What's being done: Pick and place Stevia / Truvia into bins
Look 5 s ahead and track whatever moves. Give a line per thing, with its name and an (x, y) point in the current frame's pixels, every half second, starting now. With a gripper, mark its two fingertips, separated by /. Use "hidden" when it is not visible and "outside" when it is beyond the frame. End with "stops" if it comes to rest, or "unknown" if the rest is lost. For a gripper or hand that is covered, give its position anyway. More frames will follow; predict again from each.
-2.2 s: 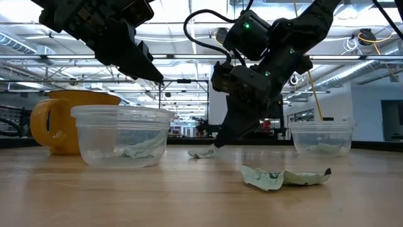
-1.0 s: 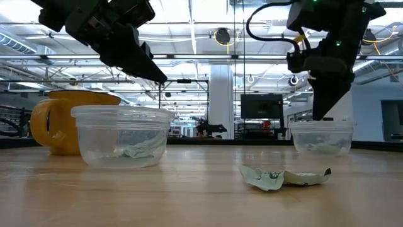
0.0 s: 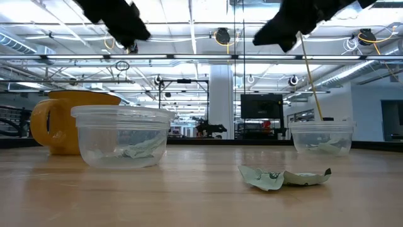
white and green sweetener packet: hidden hidden hidden hidden hidden hidden hidden (127, 123) (121, 149) stops
robot's left gripper: (149, 35)/(144, 28) outside outside outside outside outside (114, 42)/(114, 42) (131, 99)/(131, 97) (137, 98)/(136, 91) (180, 47)/(178, 37) (186, 57)/(184, 50)
robot's right gripper: (258, 40)/(257, 43) (257, 44)/(255, 47) (253, 38)/(250, 39) (248, 29)/(246, 31) (249, 30)/(246, 31) (245, 23)/(243, 24) (246, 24)/(243, 24) (246, 24)/(243, 25) (245, 33)/(242, 35) (272, 27)/(269, 29) outside

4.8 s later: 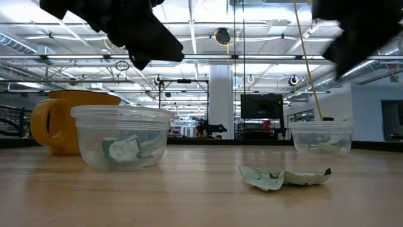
pale green sweetener packet: hidden hidden hidden hidden hidden hidden (380, 95) (337, 80) (322, 102) (329, 126) (327, 140)
robot's left gripper: (183, 55)/(182, 47) (188, 61)/(187, 54) (188, 60)/(186, 53) (188, 60)/(186, 53) (187, 61)/(186, 55) (187, 61)/(186, 55) (189, 63)/(188, 59) (192, 68)/(192, 65) (193, 69)/(193, 66) (193, 69)/(194, 65) (203, 48)/(201, 41)
robot's right gripper: (342, 72)/(338, 75) outside outside outside outside outside outside (308, 69)/(308, 69) (324, 91)/(324, 91) (339, 117)/(339, 117) (304, 107)/(307, 109)

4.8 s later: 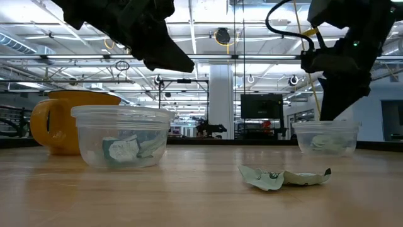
white and green sweetener packet: (121, 149) (121, 149) (118, 150) (114, 150) (110, 150) stops
crumpled green Stevia packet: (284, 178) (284, 178) (291, 178) (299, 178) (307, 178) (311, 178) (313, 177) (312, 177) (318, 180) (222, 93) (140, 101)
clear plastic tub: (123, 136) (123, 136) (119, 136) (115, 136) (111, 136) stops
robot's left gripper: (194, 68)/(194, 64) (219, 62)/(217, 53) (223, 128)/(223, 120) (247, 137)/(254, 125) (260, 164)/(269, 154) (272, 153)/(280, 147) (270, 155)/(280, 147) (268, 173)/(280, 166) (272, 176)/(274, 175) (227, 31)/(227, 31) (132, 99)/(132, 99)
robot's right gripper: (324, 115)/(326, 115) (267, 81)/(269, 85) (266, 83)/(267, 86) (269, 91)/(271, 94) (259, 52)/(259, 57) (263, 57)/(262, 62) (264, 57)/(263, 62) (264, 57)/(263, 62) (264, 57)/(263, 62) (265, 60)/(264, 65) (265, 61)/(264, 66)

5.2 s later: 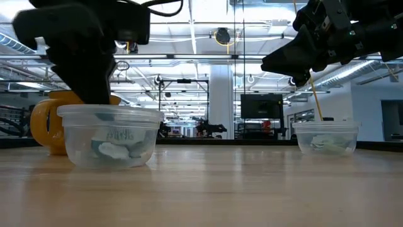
robot's left gripper: (112, 123)/(112, 123) (120, 120)/(119, 120) (124, 111)/(121, 111) outside outside (91, 0)/outside (85, 4)/outside (87, 21)/(80, 12) (90, 30)/(82, 22) (90, 36)/(83, 27) (90, 36)/(83, 27)
robot's right gripper: (265, 62)/(264, 66) (265, 62)/(264, 66) (265, 62)/(264, 67) (271, 37)/(269, 43) (307, 16)/(303, 23) (310, 11)/(306, 18) (322, 18)/(318, 24) (322, 22)/(317, 28) (322, 26)/(318, 32) (321, 47)/(317, 51) (322, 59)/(317, 64)

